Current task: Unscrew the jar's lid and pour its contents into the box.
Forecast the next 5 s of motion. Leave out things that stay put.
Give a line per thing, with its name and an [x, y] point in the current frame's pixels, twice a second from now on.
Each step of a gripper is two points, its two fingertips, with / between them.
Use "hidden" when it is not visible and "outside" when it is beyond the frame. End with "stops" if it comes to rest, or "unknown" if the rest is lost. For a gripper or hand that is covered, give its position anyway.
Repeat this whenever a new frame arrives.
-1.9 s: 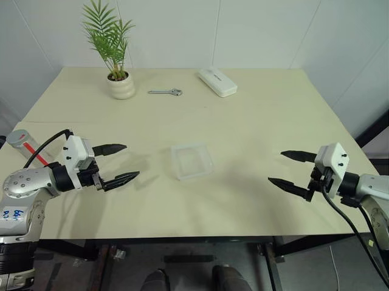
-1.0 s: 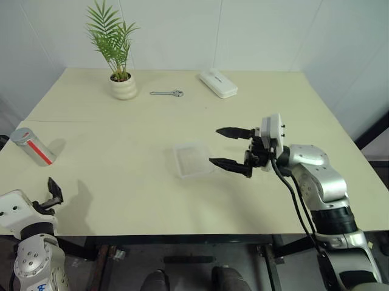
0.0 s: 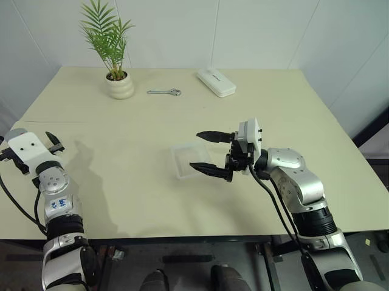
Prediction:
silver jar with red stripe: [32, 150] [32, 150] [31, 150] [40, 149] [87, 143] [135, 138] [172, 144] [182, 150] [184, 152] [184, 154] [182, 158]
grey lid with red arrow: [18, 138] [18, 138] [17, 138] [27, 137] [79, 130] [131, 123] [170, 128] [180, 133] [184, 135] [183, 138] [182, 141]
left gripper: [1, 137]/[46, 132] [2, 137]/[42, 133] [6, 138]/[40, 136] [20, 144]/[45, 139] [75, 136]/[94, 138] [130, 128]/[143, 137] [169, 134]/[180, 146] [180, 140]/[190, 152] [184, 142]/[192, 155] [184, 144]/[192, 157] [184, 145]/[189, 163]
right gripper: [196, 135]/[189, 164] [201, 136]/[193, 164] [204, 137]/[196, 164] [210, 138]/[200, 164] [210, 132]/[199, 158] [209, 125]/[198, 152] [196, 116]/[182, 140] [188, 116]/[173, 139] [183, 123]/[171, 139] [182, 124]/[174, 145] [181, 123]/[182, 154]

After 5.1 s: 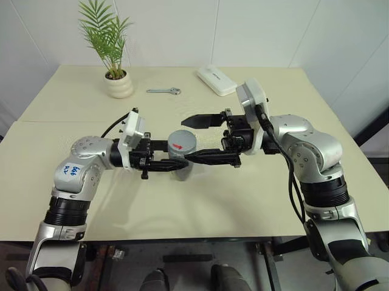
right gripper: [181, 123]/[184, 156] [179, 114]/[174, 145] [173, 117]/[165, 147] [194, 118]/[188, 145] [203, 118]/[200, 144] [175, 119]/[172, 148] [173, 123]/[169, 151] [184, 120]/[182, 149] [190, 117]/[192, 147] [172, 117]/[173, 148] [171, 121]/[171, 151]

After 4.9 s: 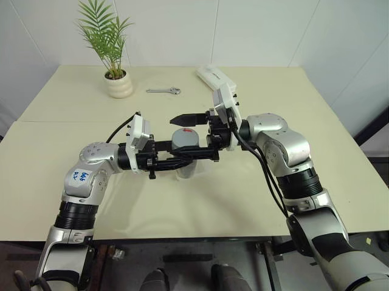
silver jar with red stripe: [185, 156] [186, 156] [185, 155] [185, 156] [186, 157] [186, 158] [186, 157] [182, 156] [178, 147] [176, 134] [172, 122]
grey lid with red arrow: [185, 139] [186, 138] [185, 137] [185, 139] [185, 139] [186, 140] [193, 100] [229, 113] [251, 147] [252, 157] [256, 157]
left gripper: [187, 145]/[193, 161] [187, 144]/[194, 160] [187, 144]/[193, 159] [187, 145]/[194, 160] [187, 145]/[194, 161] [187, 146]/[194, 162] [187, 146]/[194, 162] [184, 147]/[191, 163] [179, 138]/[186, 152] [175, 126]/[184, 139] [170, 116]/[179, 131]
right gripper: [169, 121]/[169, 152] [177, 122]/[177, 151] [186, 123]/[186, 150] [191, 124]/[192, 150] [182, 120]/[184, 149] [178, 121]/[180, 148] [186, 85]/[189, 100] [226, 103]/[219, 113] [254, 136]/[242, 146] [256, 138]/[242, 153] [244, 141]/[231, 160]

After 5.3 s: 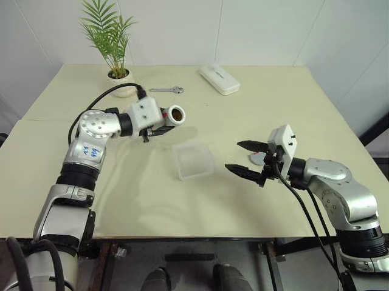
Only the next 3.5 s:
silver jar with red stripe: [170, 116] [178, 111] [185, 118] [164, 121] [110, 122] [74, 129] [68, 139] [68, 140]
small brown pellet: hidden hidden [197, 155] [203, 171] [201, 171] stops
left gripper: [167, 110]/[175, 126] [178, 110]/[186, 107] [189, 117]/[195, 120] [164, 119]/[172, 122] [104, 119]/[118, 120] [64, 125]/[83, 125] [55, 138]/[79, 137] [52, 149]/[81, 151]
right gripper: [236, 143]/[224, 165] [238, 143]/[224, 162] [236, 143]/[221, 162] [233, 142]/[220, 162] [230, 141]/[218, 164] [228, 140]/[217, 165] [223, 136]/[213, 165] [222, 132]/[215, 165]

